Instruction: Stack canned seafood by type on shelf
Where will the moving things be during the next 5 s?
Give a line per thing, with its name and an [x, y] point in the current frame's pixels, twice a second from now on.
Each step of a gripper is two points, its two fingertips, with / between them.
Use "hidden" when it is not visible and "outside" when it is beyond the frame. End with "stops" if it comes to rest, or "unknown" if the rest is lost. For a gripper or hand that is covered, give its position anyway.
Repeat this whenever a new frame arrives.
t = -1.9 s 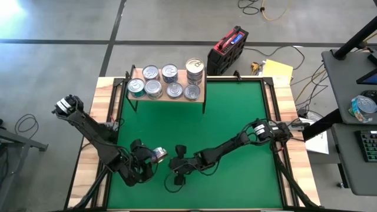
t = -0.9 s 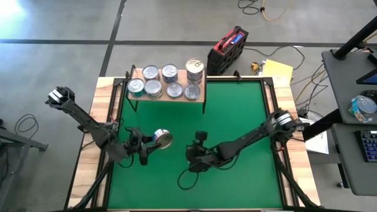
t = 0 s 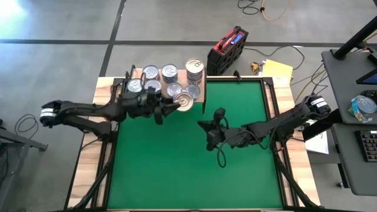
pink-labelled seafood can: [183, 101] [190, 94] [188, 100] [186, 102] [187, 100] [188, 98] [193, 98] [197, 102] [202, 105] [205, 109] [207, 113]
robot's left gripper: [179, 101]/[180, 105] [189, 94]/[188, 97] [184, 100]/[182, 104] [185, 102]/[182, 106] [185, 100]/[183, 104] [185, 98]/[183, 101] [191, 97]/[190, 101] [194, 98]/[192, 102] [194, 102]/[192, 107] [195, 103]/[193, 110] [192, 114]/[191, 125]
robot's right gripper: [198, 122]/[198, 122] [203, 112]/[204, 112] [210, 104]/[210, 104] [205, 106]/[207, 103] [200, 108]/[204, 99] [198, 103]/[201, 95] [196, 103]/[199, 94] [196, 101]/[198, 97] [201, 103]/[202, 99] [206, 101]/[208, 97] [211, 108]/[213, 105]

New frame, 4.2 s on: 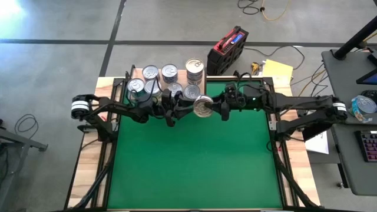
pink-labelled seafood can: [203, 107] [206, 111] [208, 115] [207, 118] [205, 120] [204, 120] [204, 120] [204, 121] [204, 123] [197, 127] [193, 127]
robot's left gripper: [195, 102]/[193, 108] [194, 106]/[192, 114] [189, 112]/[191, 121] [187, 121]/[190, 127] [192, 125]/[193, 129] [191, 123]/[193, 127] [191, 121]/[192, 125] [192, 122]/[192, 126] [196, 124]/[195, 127] [196, 124]/[195, 126] [194, 123]/[193, 124]
robot's right gripper: [205, 103]/[206, 99] [207, 100]/[209, 97] [212, 111]/[214, 109] [209, 115]/[208, 115] [206, 115]/[205, 116] [205, 116]/[204, 116] [205, 116]/[204, 116] [205, 118]/[205, 118] [205, 119]/[205, 119] [198, 123]/[198, 123] [194, 123]/[193, 123]

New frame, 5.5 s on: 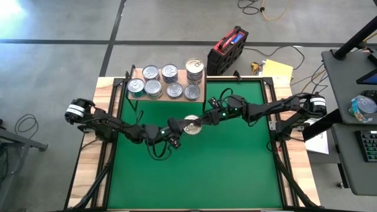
pink-labelled seafood can: [192, 125] [190, 121] [189, 117] [187, 120] [186, 130] [186, 134] [189, 132] [189, 131] [189, 130] [192, 127] [196, 114]
robot's left gripper: [192, 121]/[192, 123] [191, 117]/[192, 120] [187, 111]/[188, 114] [186, 112]/[188, 116] [183, 131]/[183, 138] [188, 129]/[188, 135] [190, 127]/[190, 133] [190, 126]/[191, 132] [190, 126]/[191, 133] [188, 120]/[190, 128] [183, 112]/[186, 122]
robot's right gripper: [194, 121]/[193, 121] [194, 121]/[193, 120] [197, 119]/[196, 117] [203, 130]/[200, 121] [203, 138]/[202, 126] [202, 142]/[200, 128] [196, 139]/[195, 126] [191, 141]/[189, 129] [190, 138]/[189, 131] [193, 134]/[191, 127] [199, 128]/[198, 120]

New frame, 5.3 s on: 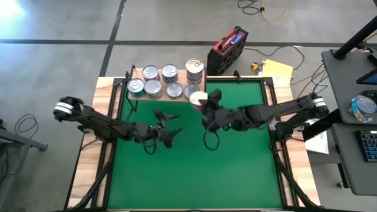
pink-labelled seafood can: [199, 101] [199, 72] [197, 70] [195, 69] [194, 68] [194, 67] stops
robot's left gripper: [180, 116]/[183, 127] [165, 110]/[170, 121] [158, 101]/[165, 112] stops
robot's right gripper: [200, 109]/[199, 102] [198, 79]/[198, 71] [194, 73]/[194, 66] [194, 72]/[194, 65] [196, 69]/[195, 62] [195, 68]/[194, 61] [195, 70]/[194, 63] [196, 70]/[194, 62] [196, 70]/[195, 59] [196, 71]/[196, 58] [199, 69]/[200, 56]

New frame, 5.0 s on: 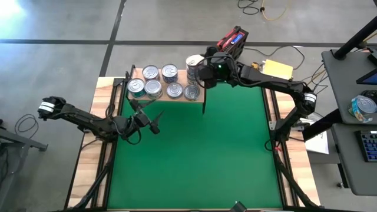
robot's left gripper: [156, 100]/[164, 110] [156, 100]/[164, 110] [156, 100]/[164, 110] [156, 100]/[164, 110] [156, 100]/[164, 110] [156, 100]/[164, 110] [156, 100]/[164, 110] [156, 100]/[164, 110] [156, 100]/[164, 110] [167, 115]/[170, 127] [157, 120]/[156, 134]
robot's right gripper: [199, 69]/[200, 56] [200, 70]/[200, 57] [202, 70]/[203, 56] [202, 70]/[202, 57] [202, 67]/[203, 54] [202, 68]/[204, 54] [201, 71]/[206, 57] [204, 73]/[209, 60] [205, 92]/[209, 80] [200, 121]/[197, 110] [212, 128]/[209, 117]

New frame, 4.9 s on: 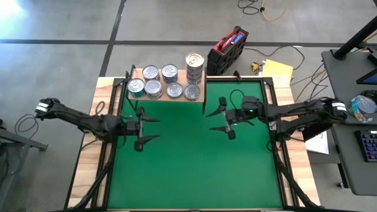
robot's left gripper: [161, 122]/[161, 135] [145, 113]/[146, 127] [143, 116]/[143, 129] [147, 119]/[148, 132] [148, 120]/[149, 132] [149, 121]/[150, 133] [150, 121]/[150, 133] stops
robot's right gripper: [208, 128]/[205, 117] [226, 131]/[223, 119] [239, 134]/[236, 120] [254, 140]/[249, 125] [247, 143]/[243, 131] [242, 138]/[239, 125] [242, 139]/[238, 125] [242, 140]/[237, 127] [244, 144]/[238, 132] [241, 147]/[235, 134] [240, 148]/[233, 136]

